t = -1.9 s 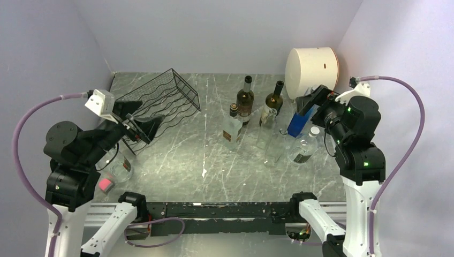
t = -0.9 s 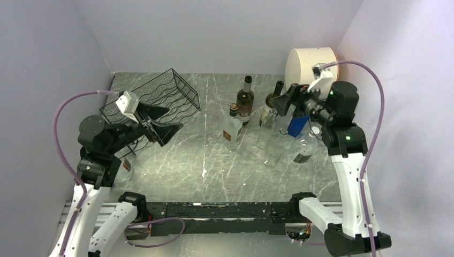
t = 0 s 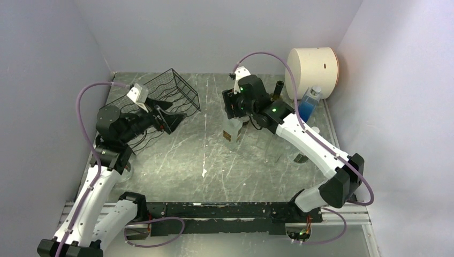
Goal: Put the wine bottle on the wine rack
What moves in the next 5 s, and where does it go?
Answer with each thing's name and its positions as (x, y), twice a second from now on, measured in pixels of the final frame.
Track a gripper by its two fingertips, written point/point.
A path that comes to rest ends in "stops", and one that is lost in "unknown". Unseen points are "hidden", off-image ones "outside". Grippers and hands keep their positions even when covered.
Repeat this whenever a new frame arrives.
square clear bottle with gold label: (232, 126) (232, 126) (234, 131) (228, 127) (223, 125) (223, 123) (228, 123) (236, 118) (235, 122) (235, 125) (235, 126)
robot's left gripper: (172, 104)/(185, 114) (176, 108)/(188, 119) (188, 114)/(199, 125) (207, 122)/(220, 135) (212, 124)/(224, 140) (214, 122)/(223, 134) (218, 114)/(224, 128) (225, 103)/(227, 117) (226, 107)/(227, 121) (225, 111)/(226, 125) (225, 111)/(226, 126)
robot's right gripper: (226, 108)/(239, 103) (228, 114)/(235, 110) (231, 115)/(236, 112) (226, 112)/(232, 109) (223, 109)/(229, 108) (222, 108)/(229, 107) (227, 96)/(246, 89) (231, 115)/(248, 103) (229, 131)/(242, 120) (229, 133)/(241, 124) (229, 135)/(242, 125)

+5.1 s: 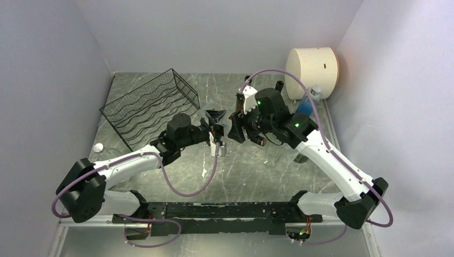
square clear bottle with gold label: (235, 126) (233, 126) (228, 128) (216, 133) (206, 132) (201, 129) (197, 125) (189, 117) (185, 111) (184, 107) (184, 104)
robot's left gripper: (225, 112)/(226, 126) (220, 107)/(225, 128) (192, 100)/(212, 117) (183, 89)/(206, 93) (178, 95)/(201, 99) (176, 94)/(200, 99) (177, 95)/(201, 100) (182, 97)/(205, 103) (184, 99)/(206, 105) (185, 99)/(207, 106) (181, 98)/(203, 104)
robot's right gripper: (231, 134)/(242, 126) (231, 132)/(244, 125) (228, 134)/(241, 127) (214, 139)/(225, 132) (201, 137)/(213, 132) (199, 132)/(211, 127) (194, 127)/(205, 123) (183, 118)/(195, 114) (182, 115)/(194, 111) (181, 111)/(193, 107) (178, 109)/(193, 104)

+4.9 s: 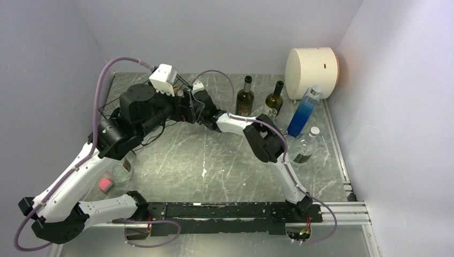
round clear glass bottle: (275, 148) (275, 148) (275, 148) (275, 148) (275, 148) (275, 148) (269, 148) (252, 148) (239, 143) (226, 139) (218, 135)
robot's left gripper: (181, 98)/(204, 104) (174, 95)/(197, 102) (169, 99)/(192, 107) (176, 107)/(197, 114) (187, 107)/(208, 114) (188, 106)/(209, 112) (190, 109)/(210, 116) (207, 128)/(222, 139) (214, 141)/(224, 155) (218, 134)/(225, 148) (219, 132)/(224, 144)
robot's right gripper: (178, 109)/(193, 104) (180, 98)/(197, 93) (205, 101)/(224, 94) (262, 105)/(284, 106) (277, 125)/(293, 127) (278, 129)/(287, 130) (273, 129)/(280, 129) (248, 125)/(255, 123) (232, 121)/(238, 119) (227, 120)/(233, 118) (228, 123)/(240, 118)

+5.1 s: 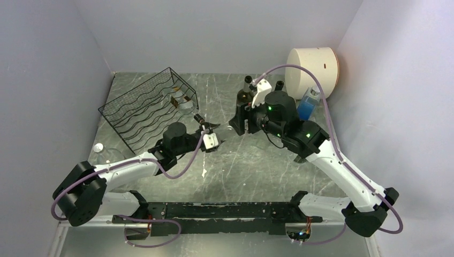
round clear glass bottle: (216, 134) (224, 129) (226, 119) (225, 117) (222, 116) (219, 115) (217, 115) (214, 119) (208, 125) (196, 130) (184, 131)
robot's left gripper: (221, 127)/(225, 140) (226, 119)/(225, 131) (230, 111)/(229, 122) (230, 110)/(229, 120) (229, 107)/(227, 118) (225, 108)/(224, 119) (223, 105)/(222, 123) (206, 110)/(216, 132) (187, 113)/(205, 129) (187, 108)/(207, 118) (180, 102)/(201, 112)
robot's right gripper: (230, 122)/(244, 115) (230, 130)/(244, 121) (229, 133)/(241, 127) (229, 132)/(242, 126) (228, 130)/(240, 125) (229, 130)/(243, 124) (229, 130)/(241, 125) (232, 136)/(244, 131) (224, 142)/(235, 137) (207, 147)/(217, 143) (193, 147)/(203, 143)

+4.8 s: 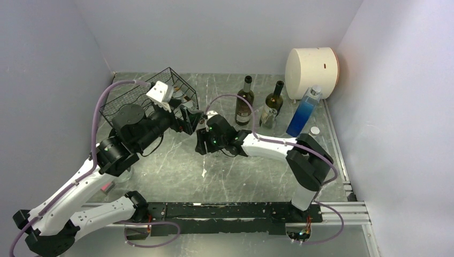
round clear glass bottle: (187, 132) (178, 128) (171, 122) (166, 115) stops
slim clear glass bottle: (266, 130) (266, 130) (266, 130) (266, 130) (266, 130) (266, 130) (266, 130) (266, 130) (266, 130) (263, 131) (253, 136)
robot's left gripper: (182, 101)/(203, 111) (180, 102)/(201, 112) (177, 102)/(199, 112) (159, 93)/(183, 103) (159, 95)/(183, 105) (159, 95)/(183, 105) (156, 96)/(180, 107) (161, 100)/(184, 110) (164, 100)/(187, 110) (172, 101)/(194, 111) (196, 118)/(214, 129)
robot's right gripper: (197, 149)/(207, 145) (186, 141)/(196, 137) (177, 133)/(187, 131) (171, 127)/(182, 125) (169, 123)/(179, 122) (165, 120)/(181, 117) (182, 110)/(199, 107) (237, 92)/(257, 93) (263, 100)/(283, 103) (268, 111)/(275, 111) (255, 115)/(261, 114)

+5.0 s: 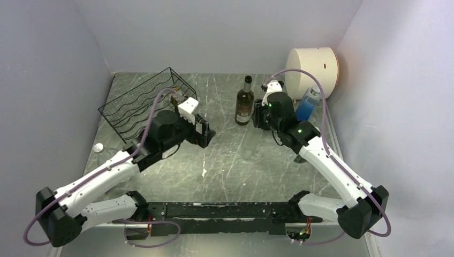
slim clear glass bottle: (253, 136) (231, 136) (223, 137) (222, 135) (227, 126) (229, 119) (227, 117) (226, 118) (227, 116) (221, 124) (211, 137)
robot's left gripper: (198, 121)/(215, 132) (214, 139)/(224, 154) (219, 139)/(227, 153) (220, 140)/(225, 152) (225, 119)/(226, 133) (230, 108)/(228, 120) (229, 108)/(227, 119) (228, 109)/(226, 120) (222, 106)/(225, 126) (194, 104)/(213, 120) (184, 110)/(205, 118)
robot's right gripper: (253, 115)/(259, 114) (235, 117)/(240, 115) (227, 119)/(231, 116) (227, 122)/(236, 116) (234, 124)/(246, 115) (236, 128)/(249, 120) (233, 134)/(246, 126) (233, 134)/(244, 128) (235, 131)/(246, 126) (230, 137)/(240, 132) (207, 158)/(216, 153)

